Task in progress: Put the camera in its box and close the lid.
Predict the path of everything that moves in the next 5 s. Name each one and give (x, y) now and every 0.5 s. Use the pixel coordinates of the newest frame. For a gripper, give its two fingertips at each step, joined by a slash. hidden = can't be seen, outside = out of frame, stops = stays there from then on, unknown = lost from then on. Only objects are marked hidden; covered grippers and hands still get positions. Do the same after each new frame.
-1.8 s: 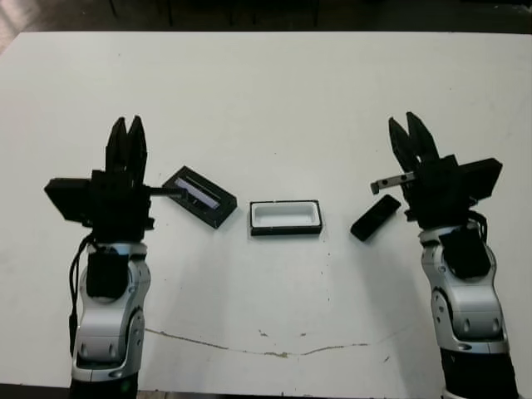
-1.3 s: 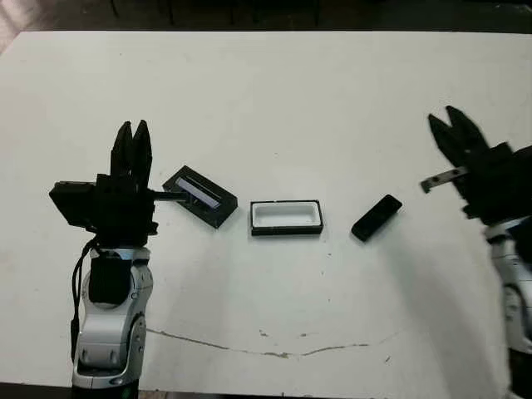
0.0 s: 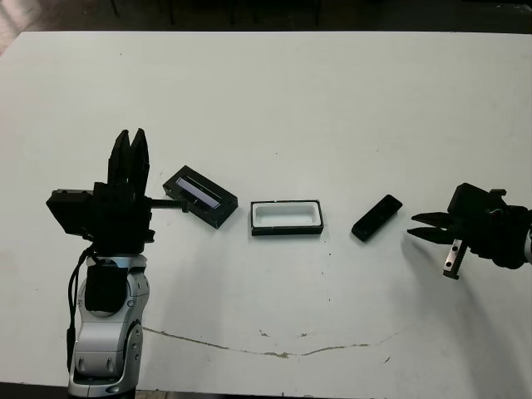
small black camera: (377, 218) (377, 218) (373, 216) (362, 212) (347, 210) (342, 211) stops
right gripper: (407, 231)/(411, 218) (400, 236)/(404, 223) (390, 221)/(395, 210) (369, 201)/(373, 192) (343, 191)/(347, 183) (337, 196)/(349, 183) (344, 208)/(367, 186) (346, 220)/(383, 189) (331, 232)/(386, 189) (328, 232)/(378, 196) (337, 230)/(365, 211)

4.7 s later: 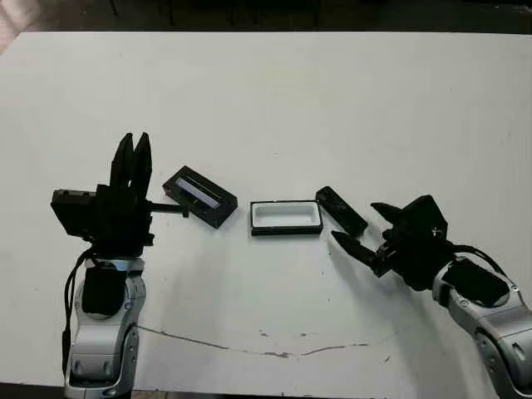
small black camera: (342, 211) (340, 210) (346, 205) (348, 145) (308, 176) (301, 198) (302, 203) (302, 202) (302, 208) (297, 211) (286, 214)
left gripper: (130, 133)/(145, 132) (130, 136)/(145, 135) (130, 136)/(145, 135) (131, 136)/(147, 135) (131, 135)/(146, 134) (133, 135)/(148, 134) (136, 137)/(151, 136) (137, 137)/(153, 137) (136, 138)/(152, 138) stops
right gripper: (331, 231)/(371, 204) (342, 229)/(361, 215) (347, 221)/(366, 206) (356, 159)/(372, 142) (321, 186)/(326, 164) (318, 204)/(318, 181) (318, 207)/(317, 184) (317, 207)/(316, 184) (317, 212)/(315, 190) (313, 218)/(312, 197) (304, 222)/(302, 202)

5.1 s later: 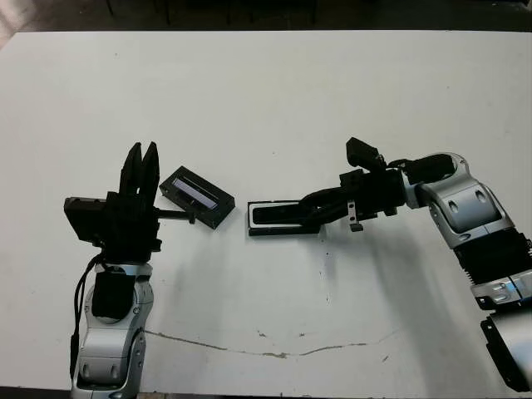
left gripper: (138, 142)/(154, 141) (138, 144)/(154, 143) (139, 145)/(154, 144) (140, 145)/(155, 145) (140, 145)/(155, 145) (140, 148)/(155, 147) (140, 150)/(155, 149) (139, 149)/(154, 148) (152, 113)/(169, 118) (207, 44)/(222, 62) (225, 115)/(229, 128)
right gripper: (302, 223)/(299, 203) (302, 223)/(299, 203) (304, 206)/(313, 166) (304, 174)/(342, 125) (302, 172)/(327, 142) (300, 185)/(311, 169) (303, 209)/(310, 196) (318, 205)/(325, 193) (343, 164)/(355, 153) (371, 126)/(385, 116) (374, 124)/(388, 114)

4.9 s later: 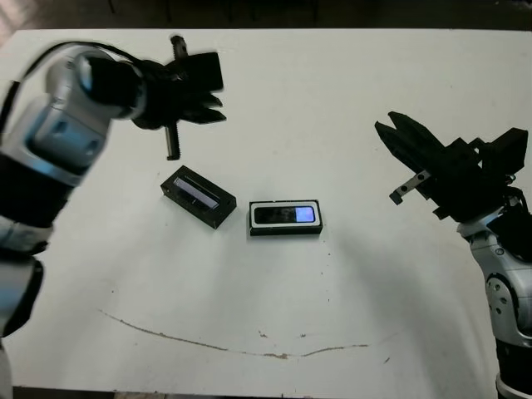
black box lid: (199, 197) (199, 197) (194, 201) (179, 205) (164, 206) (159, 205) stops
left gripper: (223, 106)/(226, 119) (234, 153)/(239, 163) (233, 194)/(237, 201) (211, 214)/(209, 222) (183, 228)/(177, 235) (188, 218)/(185, 229) (202, 203)/(204, 218) (140, 186)/(170, 203) (116, 184)/(176, 220) (113, 191)/(175, 225) (115, 197)/(171, 226)
right gripper: (375, 123)/(388, 113) (372, 128)/(385, 118) (368, 134)/(381, 123) (365, 137)/(378, 126) (366, 138)/(379, 127) (367, 139)/(380, 128) (367, 140)/(380, 129) (364, 145)/(376, 134) (360, 150)/(371, 139) stops

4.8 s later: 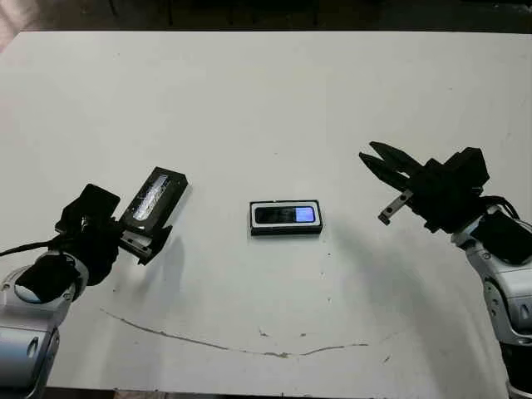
black box lid: (155, 203) (155, 203) (156, 201) (158, 195) (160, 191) stops
left gripper: (112, 196)/(172, 225) (118, 197)/(170, 228) (125, 198)/(168, 225) (133, 200)/(160, 214) (144, 196)/(154, 205) (146, 178)/(160, 196) (137, 155)/(167, 192) (130, 145)/(171, 192) (126, 155)/(171, 198) (122, 165)/(171, 204) (125, 173)/(173, 211)
right gripper: (359, 153)/(370, 142) (360, 153)/(371, 143) (361, 154)/(372, 144) (362, 155)/(372, 145) (362, 156)/(372, 146) (362, 158)/(372, 147) (362, 159)/(372, 148) (361, 160)/(372, 150) stops

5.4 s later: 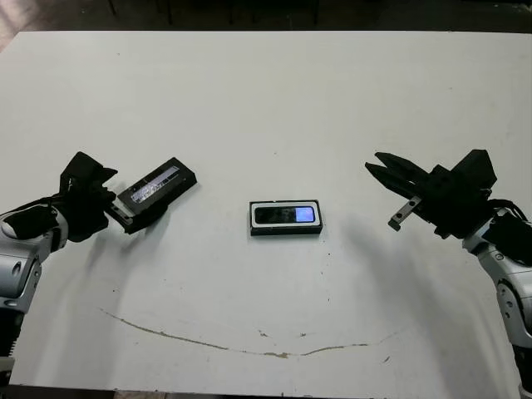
black box lid: (157, 190) (160, 189) (165, 186) (197, 183) (231, 182) (240, 197) (253, 205) (262, 207) (271, 207) (280, 208) (285, 209)
left gripper: (118, 171)/(168, 206) (141, 180)/(173, 208) (149, 179)/(176, 212) (179, 176)/(205, 212) (214, 172)/(235, 215) (223, 185)/(239, 228) (235, 194)/(249, 237) (246, 196)/(257, 241) (256, 197)/(264, 243) (266, 199)/(271, 245) (271, 199)/(276, 246)
right gripper: (365, 163)/(375, 153) (366, 165)/(375, 155) (368, 165)/(378, 155) (371, 162)/(381, 153) (376, 157)/(386, 147) (377, 155)/(387, 145) (377, 155)/(387, 145) (375, 157)/(386, 148) (374, 160)/(385, 151) stops

